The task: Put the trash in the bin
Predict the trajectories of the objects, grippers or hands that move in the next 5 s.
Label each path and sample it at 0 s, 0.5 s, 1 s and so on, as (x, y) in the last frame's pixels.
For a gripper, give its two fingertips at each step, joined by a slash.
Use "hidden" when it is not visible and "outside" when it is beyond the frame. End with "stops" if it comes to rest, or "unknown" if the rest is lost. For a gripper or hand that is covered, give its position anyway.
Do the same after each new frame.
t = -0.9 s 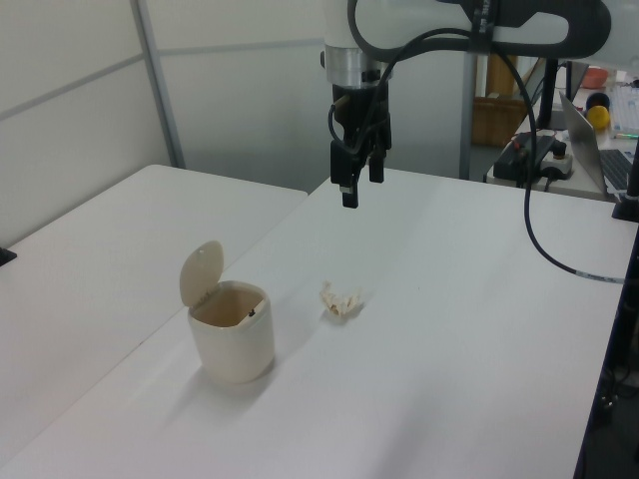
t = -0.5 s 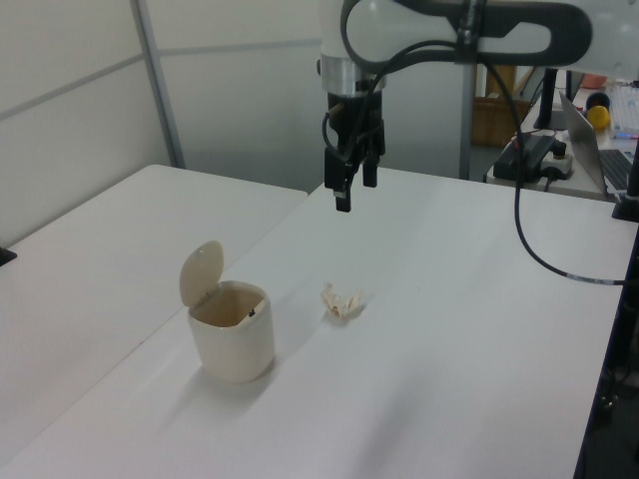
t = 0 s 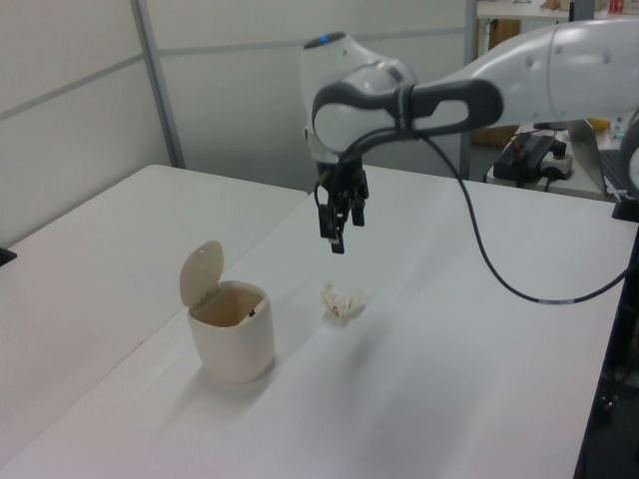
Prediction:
crumpled white paper: (341, 302) (341, 302) (343, 304) (342, 298) (330, 274) (288, 268) (243, 280) hidden hidden hidden hidden
gripper: (359, 225)/(340, 250) (352, 260)/(338, 285) (336, 288)/(324, 311) (330, 295)/(324, 305) (320, 271)/(316, 279) (274, 262)/(269, 270) (227, 260)/(219, 272) (232, 252)/(215, 276) (307, 216)/(286, 242) (363, 174)/(339, 203) (381, 173)/(357, 202)

